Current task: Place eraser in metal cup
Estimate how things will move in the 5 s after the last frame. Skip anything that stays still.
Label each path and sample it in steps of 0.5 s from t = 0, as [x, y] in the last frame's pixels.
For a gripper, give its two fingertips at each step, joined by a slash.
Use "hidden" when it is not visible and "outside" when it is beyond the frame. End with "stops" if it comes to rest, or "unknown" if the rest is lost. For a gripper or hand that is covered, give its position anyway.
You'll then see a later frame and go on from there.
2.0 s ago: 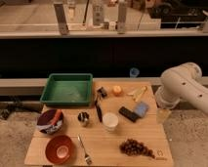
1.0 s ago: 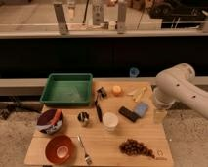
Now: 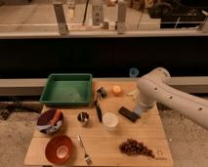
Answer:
robot's right gripper: [144, 120]/[135, 99] [141, 119]/[132, 99] [139, 119]/[130, 99] [138, 119]/[128, 100] [136, 118]/[126, 100] [135, 118]/[125, 100] [134, 119]/[124, 101] [132, 119]/[123, 101] [132, 119]/[123, 101] stops

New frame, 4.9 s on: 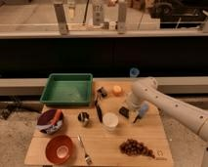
robot's right gripper: [130, 119]/[122, 101] [130, 119]/[122, 101] [129, 119]/[122, 101] [129, 119]/[121, 102] [128, 119]/[121, 102] [128, 119]/[121, 102] [127, 119]/[120, 102] [127, 119]/[120, 102] [126, 119]/[120, 104] [125, 117]/[120, 104] [122, 113]/[121, 109]

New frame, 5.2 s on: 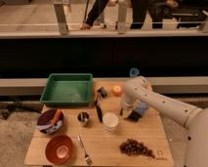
black eraser: [130, 115] [131, 115] [131, 115] [132, 115] [132, 114] [132, 113] [130, 112] [123, 109] [117, 106] [105, 106] [96, 109]
robot's right gripper: [122, 111]/[121, 110] [122, 111]/[122, 109] [123, 111]/[122, 108] [125, 114]/[121, 103] [124, 112]/[122, 107] [126, 114]/[121, 102] [126, 113]/[122, 103] [115, 105]/[114, 104] [109, 103]/[108, 102] [96, 102]/[95, 101] [88, 107]/[88, 106]

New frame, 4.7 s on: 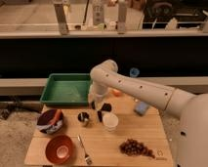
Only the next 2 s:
black eraser: [101, 106] [93, 111] [90, 112] [87, 114] [84, 116]
robot's right gripper: [93, 104]/[93, 103] [84, 110]/[83, 109] [78, 114]/[77, 113] [76, 116]/[75, 115] [79, 119]/[70, 113]

